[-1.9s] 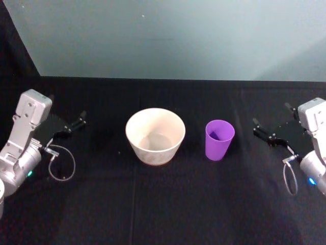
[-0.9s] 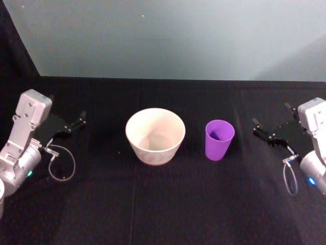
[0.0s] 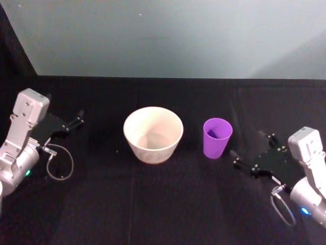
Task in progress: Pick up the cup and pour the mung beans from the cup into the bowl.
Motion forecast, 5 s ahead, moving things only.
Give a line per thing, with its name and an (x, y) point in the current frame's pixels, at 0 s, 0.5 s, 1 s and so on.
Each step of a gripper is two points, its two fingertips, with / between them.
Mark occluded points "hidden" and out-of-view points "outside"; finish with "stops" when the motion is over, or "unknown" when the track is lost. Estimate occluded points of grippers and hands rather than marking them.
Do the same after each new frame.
purple cup: (216, 137) (216, 137) (218, 130) (220, 123) (222, 115) (224, 109) stops
robot's right gripper: (234, 152)/(261, 133) (211, 146)/(237, 129) (200, 139)/(225, 125) (203, 132)/(222, 122) (207, 112)/(227, 101) (209, 105)/(229, 95) stops

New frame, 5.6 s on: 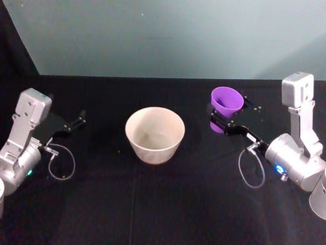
purple cup: (226, 108) (225, 109) (225, 109) (224, 109) (220, 106) (203, 95) (186, 93) (177, 99) (175, 104) (173, 106) (173, 106)
mung beans: hidden hidden hidden hidden hidden (210, 101) hidden hidden hidden (168, 114) (167, 114)
robot's right gripper: (208, 106)/(228, 95) (208, 106)/(228, 95) (208, 106)/(228, 95) (208, 106)/(228, 95) (208, 106)/(228, 94) (191, 103)/(208, 82) (177, 105)/(186, 80) (169, 109)/(171, 85) (166, 116)/(163, 93) (166, 117)/(160, 95) (165, 117)/(159, 95)

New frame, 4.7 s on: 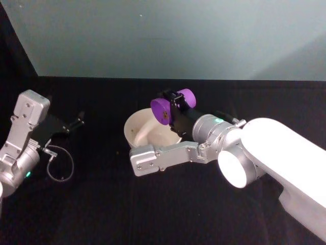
purple cup: (173, 106) (173, 106) (174, 105) (173, 104) (173, 102) (172, 102) (171, 102) (169, 103) (168, 104) (167, 105) (166, 105)
mung beans: (168, 114) (167, 114) (167, 114) (166, 114) (164, 115) (161, 120) (157, 128) (154, 135) (153, 139) stops
robot's right gripper: (165, 117)/(159, 95) (165, 117)/(159, 95) (165, 117)/(159, 95) (165, 117)/(158, 96) (165, 116)/(158, 95) (165, 116)/(157, 95) (165, 115)/(156, 95) (165, 115)/(155, 95) (166, 116)/(153, 98) (166, 117)/(150, 102) (164, 117)/(149, 101)

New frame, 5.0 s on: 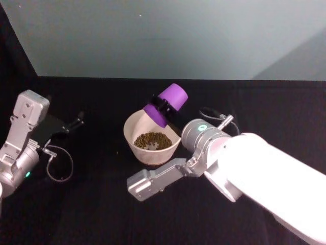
purple cup: (166, 105) (188, 92) (210, 79) (215, 78) (220, 82) (225, 97) (221, 120) (216, 129) (215, 132) (213, 134) (212, 134)
robot's right gripper: (164, 117)/(149, 101) (180, 82)/(184, 56) (199, 78)/(220, 58) (200, 84)/(222, 67) (202, 82)/(224, 65) (211, 95)/(231, 82) (205, 117)/(224, 106) (199, 126)/(217, 115) (198, 129)/(222, 114) (201, 109)/(228, 93) (242, 80)/(275, 68)

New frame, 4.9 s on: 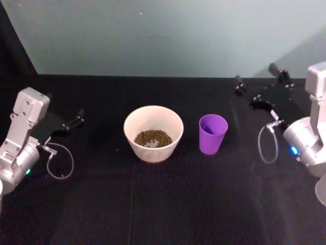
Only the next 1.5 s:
robot's right gripper: (237, 79)/(270, 67) (245, 104)/(276, 93) (240, 112)/(270, 100) (241, 112)/(271, 100)

